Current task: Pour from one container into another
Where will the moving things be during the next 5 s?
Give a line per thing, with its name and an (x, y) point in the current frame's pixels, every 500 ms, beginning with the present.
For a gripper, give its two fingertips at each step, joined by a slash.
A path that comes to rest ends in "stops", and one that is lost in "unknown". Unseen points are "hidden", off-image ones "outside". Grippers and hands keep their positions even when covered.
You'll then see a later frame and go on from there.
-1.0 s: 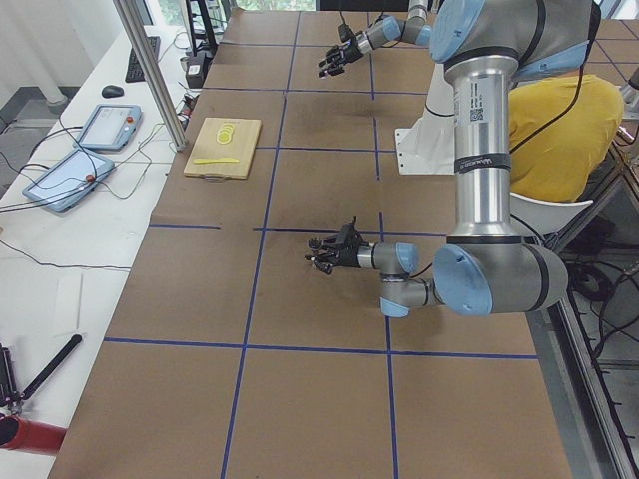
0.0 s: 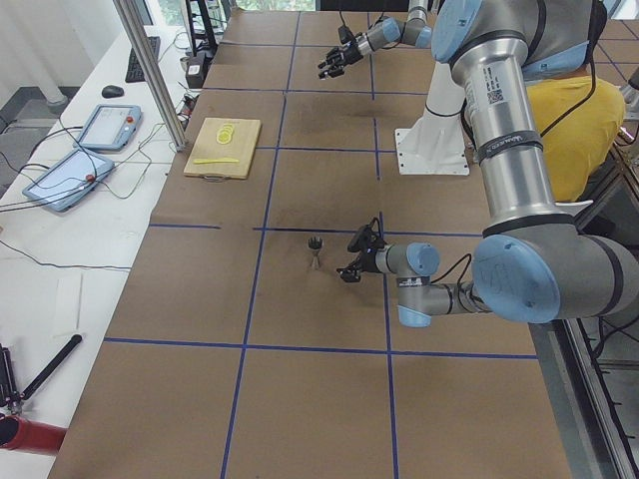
small clear glass: (324, 70) (325, 71) (325, 72) (326, 74) (328, 78) stops
robot's left gripper: (336, 270)/(350, 248) (350, 303)/(364, 279) (306, 331)/(321, 307) (252, 333)/(272, 307) (247, 335)/(265, 306) (247, 333)/(264, 303) (246, 333)/(263, 303) (247, 333)/(263, 302) (247, 331)/(263, 300) (255, 340)/(270, 308) (264, 347)/(278, 315)
robot's right gripper: (318, 75)/(317, 68) (318, 77)/(317, 69) (318, 76)/(318, 69) (321, 80)/(321, 74) (326, 85)/(325, 79) (327, 86)/(326, 80) (328, 87)/(327, 79) (333, 88)/(332, 78) (344, 79)/(341, 70) (346, 65)/(342, 57) (332, 37)/(329, 30)

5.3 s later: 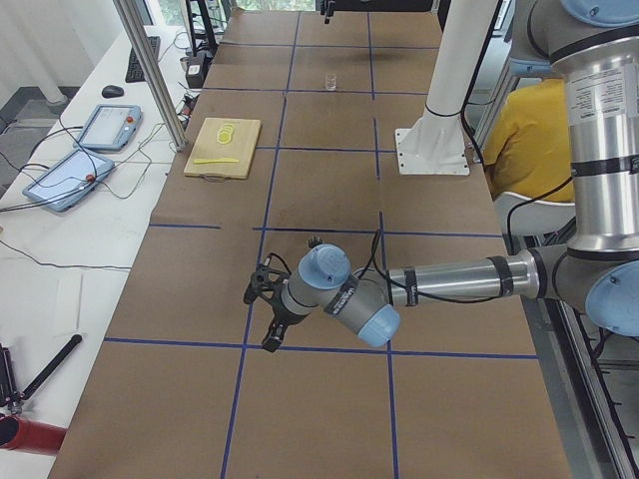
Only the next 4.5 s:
robot's left gripper: (267, 341)/(281, 309) (278, 327)/(290, 294) (284, 325)/(290, 290) (289, 329)/(294, 293) (283, 326)/(290, 290) (281, 323)/(289, 288) (284, 322)/(292, 286) (282, 317)/(290, 282) stops
robot's right gripper: (325, 21)/(321, 13) (321, 1)/outside (321, 2)/outside (326, 10)/(324, 3) stops

